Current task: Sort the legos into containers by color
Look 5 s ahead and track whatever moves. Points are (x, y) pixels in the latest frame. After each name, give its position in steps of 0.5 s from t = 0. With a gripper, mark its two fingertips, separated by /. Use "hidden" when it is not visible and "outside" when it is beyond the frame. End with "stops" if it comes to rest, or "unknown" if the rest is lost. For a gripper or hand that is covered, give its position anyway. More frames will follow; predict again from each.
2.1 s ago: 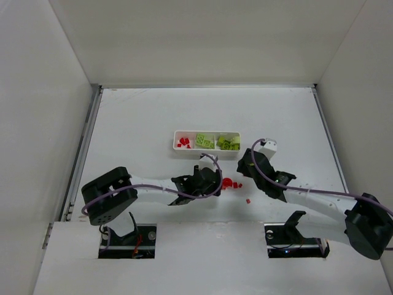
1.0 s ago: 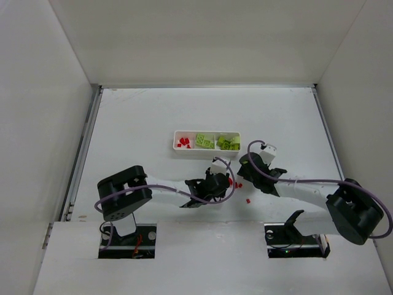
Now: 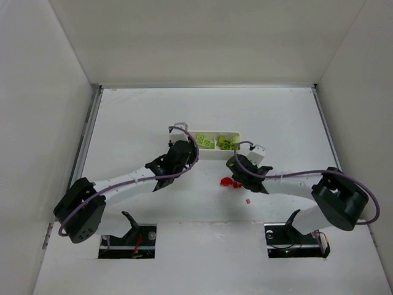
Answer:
robot's left gripper: (189, 149)/(196, 149) (180, 137)/(189, 135) (172, 140)/(182, 138) (173, 171)/(184, 170) (206, 183)/(217, 186) (221, 182)/(233, 187) (222, 178)/(233, 181) (212, 174)/(222, 177) (183, 144)/(194, 142) (180, 141)/(191, 139) (177, 136)/(190, 133)
robot's right gripper: (236, 172)/(239, 173) (233, 170)/(235, 171) (205, 147)/(207, 147) (185, 136)/(194, 138) (216, 146)/(219, 147) (246, 168)/(252, 171) (246, 172)/(255, 176) (238, 183)/(247, 185) (233, 183)/(243, 185) (231, 183)/(239, 184) (232, 183)/(238, 184)

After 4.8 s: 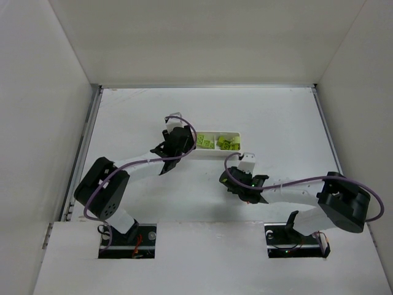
robot's left gripper: (179, 141)/(192, 139) (176, 137)/(189, 135) (169, 161)/(180, 160) (170, 174)/(180, 173) (183, 183)/(194, 185) (227, 198)/(237, 205) (243, 201)/(252, 208) (245, 196)/(252, 201) (246, 197)/(252, 202) (242, 199)/(246, 202) (210, 153)/(214, 154)
robot's right gripper: (231, 183)/(238, 184) (232, 184)/(238, 184) (207, 162)/(212, 162) (185, 139)/(192, 139) (190, 135)/(196, 135) (244, 144)/(246, 145) (254, 150)/(257, 151) stops

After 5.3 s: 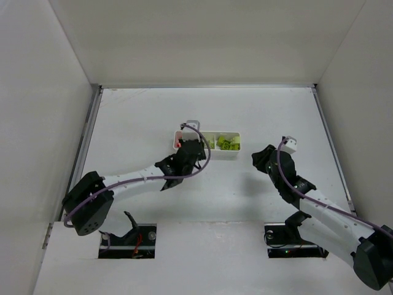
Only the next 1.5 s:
robot's left gripper: (199, 143)/(203, 143) (184, 135)/(192, 134) (181, 134)/(196, 133) (147, 153)/(168, 146)
robot's right gripper: (253, 154)/(256, 155) (249, 158)/(253, 160) (247, 159)/(251, 161) (244, 160)/(260, 166)

